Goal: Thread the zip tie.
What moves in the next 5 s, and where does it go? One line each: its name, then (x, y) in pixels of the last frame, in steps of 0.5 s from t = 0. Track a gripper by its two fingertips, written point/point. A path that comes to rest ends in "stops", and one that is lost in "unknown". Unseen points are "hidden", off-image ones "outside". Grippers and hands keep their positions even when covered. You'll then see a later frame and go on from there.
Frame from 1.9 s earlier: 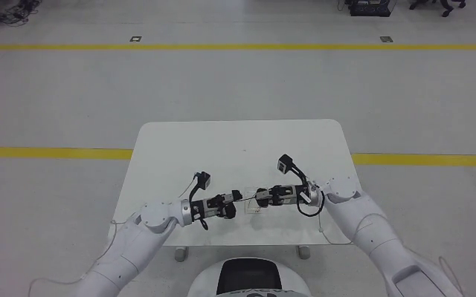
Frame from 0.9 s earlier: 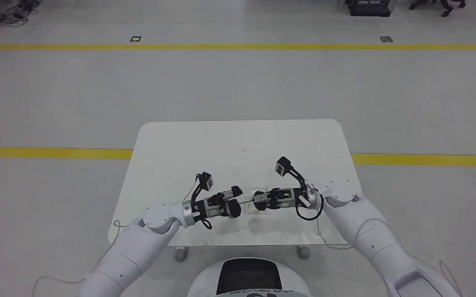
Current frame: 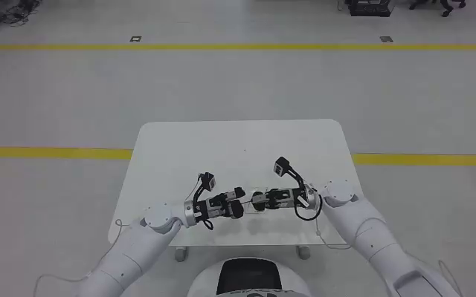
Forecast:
black zip tie: (239, 203) (239, 203) (239, 203) (239, 204) (239, 204) (239, 204) (239, 205) (239, 205) (238, 206) (236, 204) (219, 197)
robot's left gripper: (241, 209)/(241, 191) (245, 206)/(245, 193) (246, 204)/(246, 195) (247, 202)/(247, 198) (247, 202)/(247, 199) (248, 202)/(248, 200) (249, 202)/(249, 201) (249, 202)/(249, 202) (248, 203)/(248, 203) (248, 204)/(248, 204) (227, 192)/(227, 192)
robot's right gripper: (251, 200)/(251, 200) (250, 200)/(250, 200) (250, 201)/(250, 201) (250, 201)/(250, 201) (251, 199)/(251, 199) (250, 200)/(250, 201) (249, 201)/(249, 201) (249, 201)/(249, 202) (256, 189)/(257, 201) (261, 185)/(262, 202) (261, 185)/(262, 202)

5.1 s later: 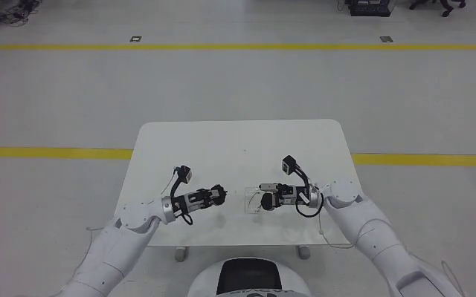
black zip tie: (215, 195) (215, 195) (210, 194) (202, 193) stops
robot's left gripper: (225, 192)/(225, 192) (224, 192)/(225, 192) (224, 191)/(224, 191) (210, 188)/(210, 188) stops
robot's right gripper: (261, 185)/(262, 202) (245, 185)/(266, 194) (242, 188)/(266, 195) (242, 188)/(266, 195) (241, 191)/(273, 190) (237, 189)/(271, 184) (239, 191)/(273, 183) (244, 191)/(279, 184) (241, 194)/(276, 186) stops

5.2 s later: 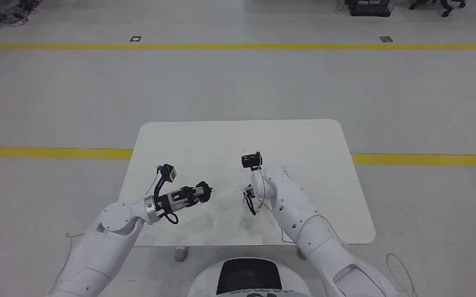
robot's right gripper: (242, 194)/(272, 189) (248, 195)/(263, 193) (247, 197)/(260, 195) (248, 197)/(260, 196) (250, 198)/(258, 197) (254, 197)/(254, 197) (250, 197)/(257, 196) (252, 198)/(259, 197) (256, 199)/(256, 199) (252, 195)/(252, 195) (251, 187)/(252, 187)

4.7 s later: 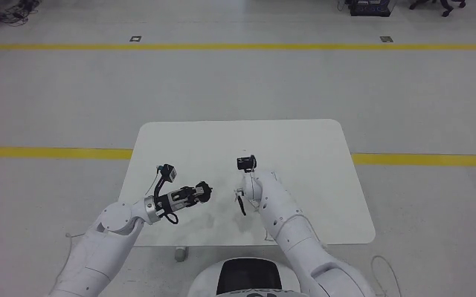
black zip tie: (200, 192) (200, 192) (200, 192) (200, 192) (200, 192) (203, 194) (208, 197) (210, 199) (213, 201) stops
black zip tie: hidden hidden (251, 181) (248, 183) (242, 189) (237, 189) (232, 185) (234, 179) (235, 174) stops
robot's left gripper: (210, 188)/(210, 188) (210, 188)/(210, 188) (210, 188)/(210, 188) (210, 188)/(210, 188) (210, 188)/(210, 188) (210, 188)/(210, 188) (217, 191)/(217, 191) (217, 189)/(217, 189) (221, 194)/(222, 194) stops
robot's right gripper: (250, 193)/(251, 193) (254, 182)/(254, 182) (254, 178)/(254, 178) (245, 178)/(245, 178) (240, 183)/(240, 183) (238, 188)/(238, 188) (230, 181)/(230, 181) (229, 181)/(229, 181) (234, 169)/(234, 169) (234, 170)/(234, 170) (232, 172)/(232, 172)

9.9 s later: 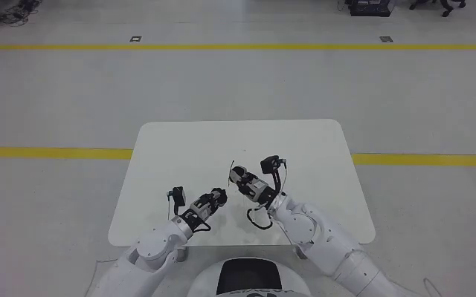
black zip tie: (216, 198) (216, 201) (217, 205) (219, 209) stops
black zip tie: (230, 173) (233, 177) (235, 181) (235, 186) (234, 188) (233, 189) stops
robot's left gripper: (223, 191)/(223, 190) (224, 189)/(224, 189) (224, 199)/(224, 198) stops
robot's right gripper: (230, 171)/(230, 171) (231, 171)/(231, 171) (236, 179)/(236, 179) (235, 185)/(235, 185) (234, 187)/(234, 187) (232, 188)/(232, 188) stops

